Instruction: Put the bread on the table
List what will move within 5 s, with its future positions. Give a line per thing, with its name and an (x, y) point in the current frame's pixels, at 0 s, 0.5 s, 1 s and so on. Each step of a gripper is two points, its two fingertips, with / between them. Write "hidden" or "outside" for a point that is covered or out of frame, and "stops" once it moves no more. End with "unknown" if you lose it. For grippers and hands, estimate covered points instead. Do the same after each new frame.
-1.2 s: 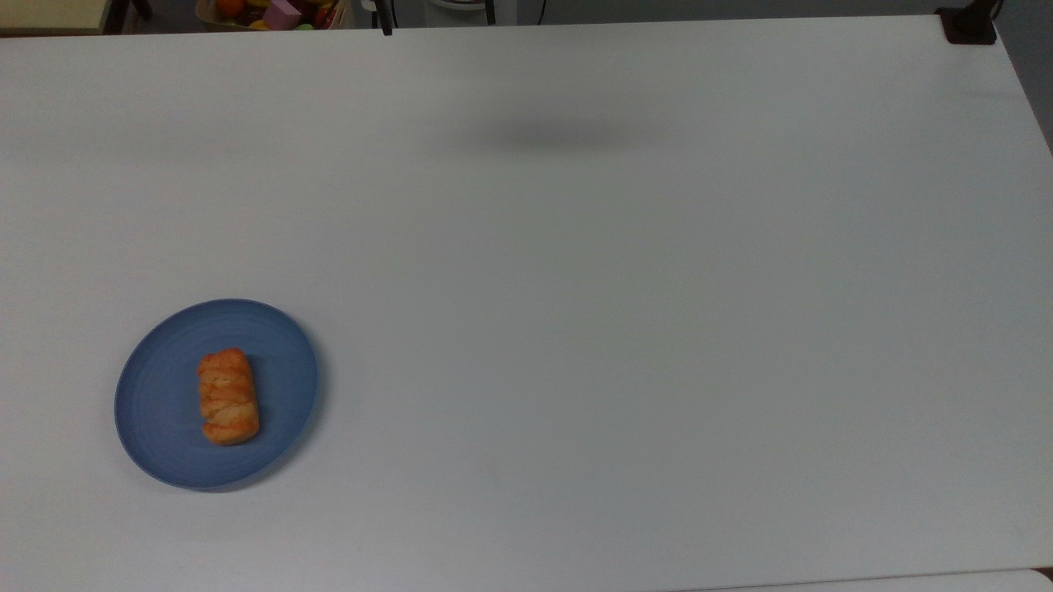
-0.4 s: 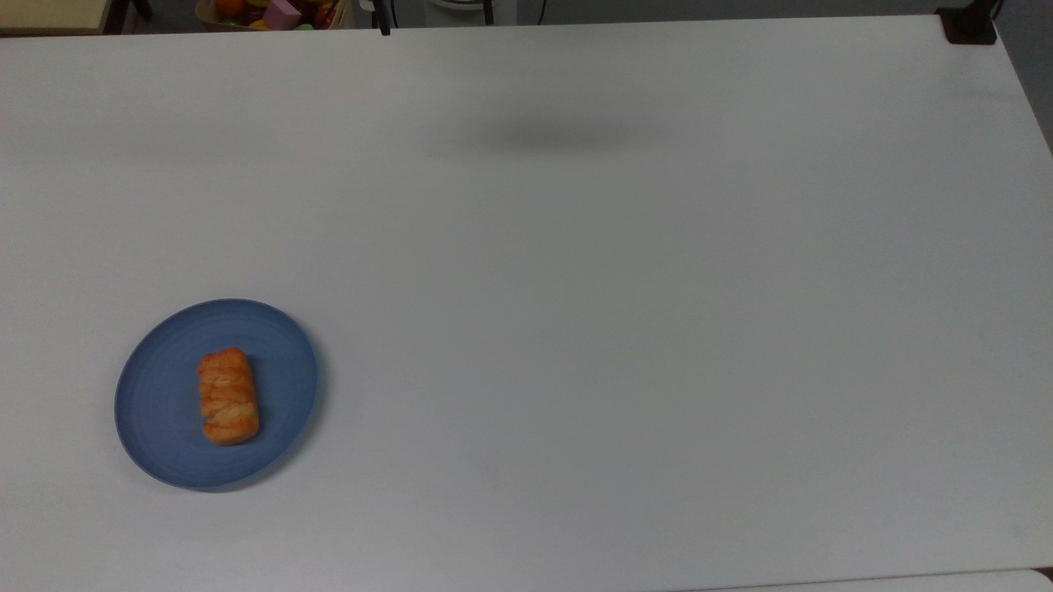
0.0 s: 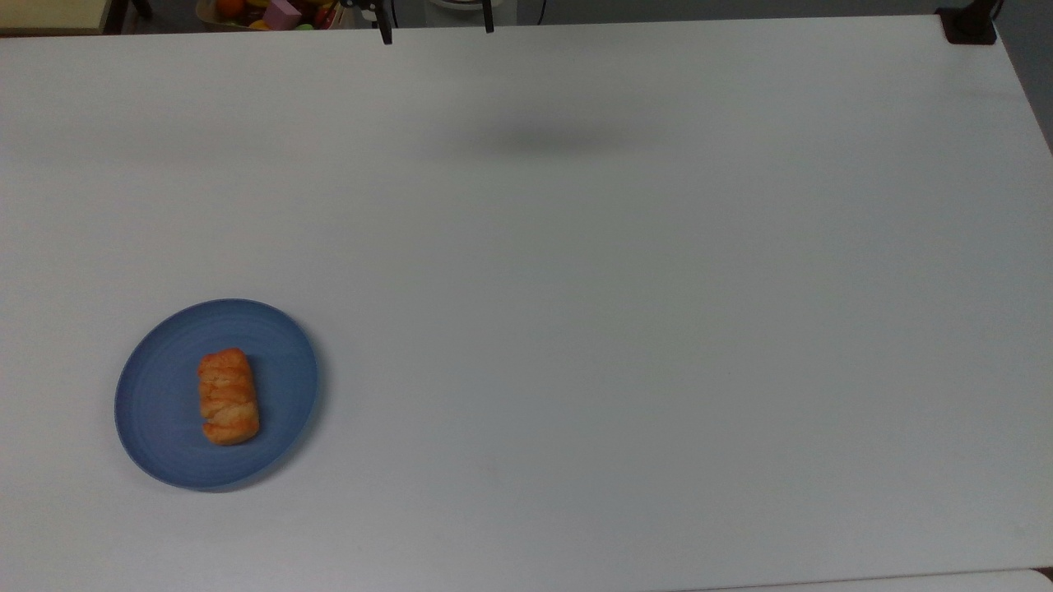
bread: (229, 396) (229, 396) (229, 396) (229, 396) (229, 396) (229, 396) (228, 396) (224, 398) (189, 310) (214, 154) (211, 76)
gripper: (392, 40)/(484, 30) (383, 89)/(473, 80) (272, 144)/(369, 138) (173, 252)/(269, 249) (164, 344)/(252, 345) (179, 381)/(262, 381) (198, 391)/(253, 390) (205, 392)/(240, 392) (160, 314)/(200, 315) (195, 132)/(235, 131) (210, 72)/(247, 72)

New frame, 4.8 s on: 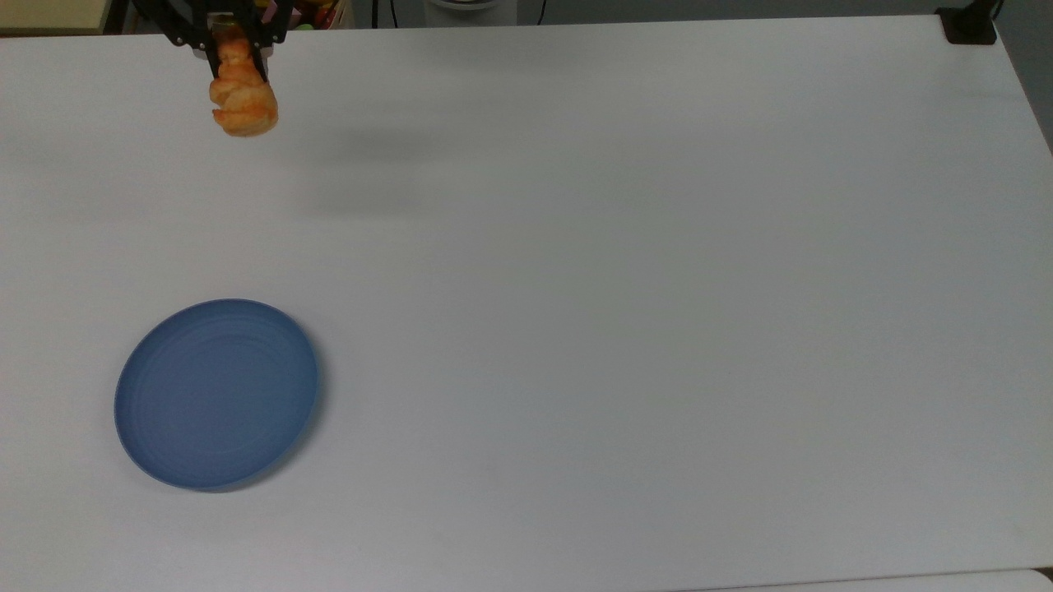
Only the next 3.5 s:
bread: (242, 84) (146, 64) (108, 113) (125, 152) stops
gripper: (222, 78)/(260, 77) (123, 50)/(157, 52) (94, 104)/(125, 107) (113, 149)/(144, 152) (103, 147)/(160, 153) (62, 99)/(139, 108) (114, 52)/(198, 63) (294, 12)/(381, 19)

